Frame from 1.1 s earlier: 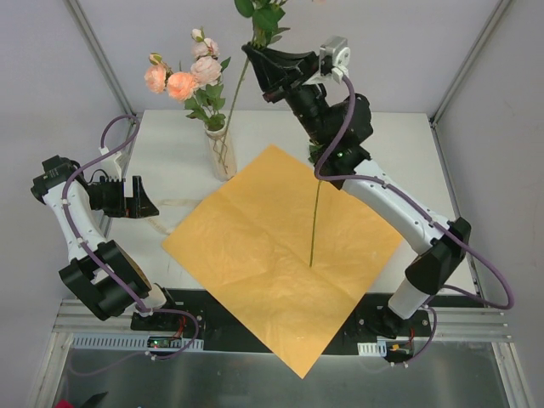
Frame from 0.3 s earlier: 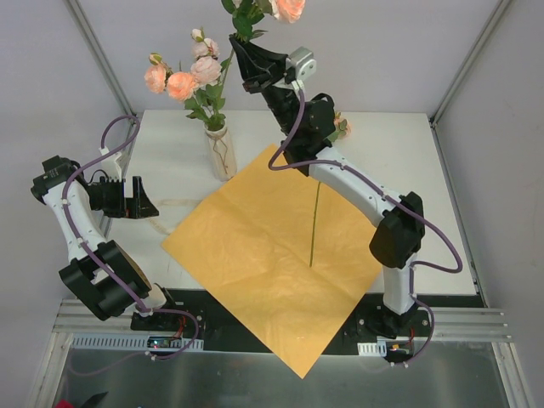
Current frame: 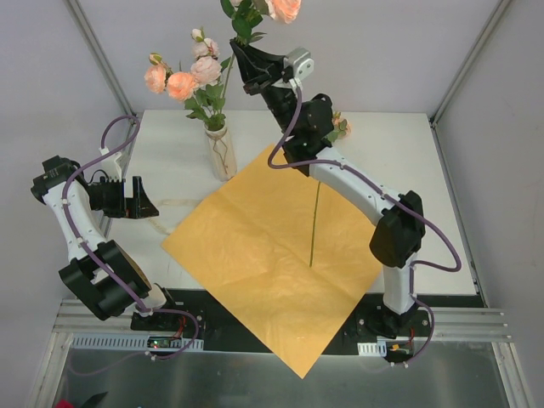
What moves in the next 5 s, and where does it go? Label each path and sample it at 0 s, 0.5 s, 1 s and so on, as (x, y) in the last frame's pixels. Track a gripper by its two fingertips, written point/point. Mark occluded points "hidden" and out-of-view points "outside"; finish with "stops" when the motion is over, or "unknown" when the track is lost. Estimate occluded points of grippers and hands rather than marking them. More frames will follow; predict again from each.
peach rose stem: (244, 44) (213, 70) (210, 70) (220, 66) (228, 64) stops
peach rose stem: (323, 177) (323, 177) (323, 177) (323, 177) (323, 177) (322, 176) (312, 149) (295, 100) (244, 58) (221, 50) (217, 66)
robot's left gripper: (135, 210)/(158, 211) (135, 210)/(158, 211) (135, 210)/(158, 211) (134, 210)/(157, 208) (133, 208)/(155, 206) (128, 217)/(150, 213) stops
robot's right gripper: (233, 40)/(233, 40) (207, 87)/(209, 85) (223, 122)/(246, 109) (305, 143)/(332, 143) (316, 176)/(334, 174) (318, 172)/(326, 172) (321, 172)/(321, 172) (315, 102)/(315, 102) (243, 46)/(244, 46) (217, 42)/(218, 42) (214, 63)/(214, 63)

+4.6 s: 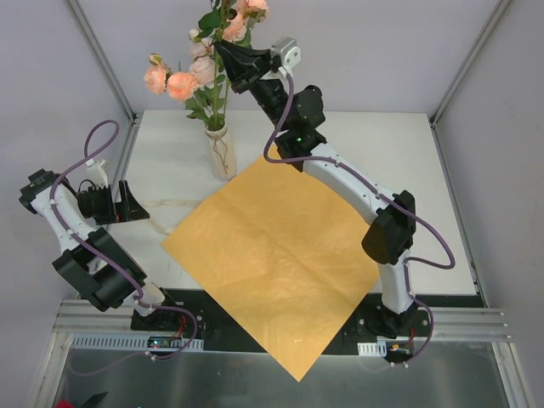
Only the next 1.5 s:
peach rose stem: (218, 49) (217, 68) (233, 78) (245, 82)
robot's right gripper: (217, 41)/(217, 41) (214, 77)/(214, 77) (214, 116)/(226, 108) (256, 155)/(283, 140)

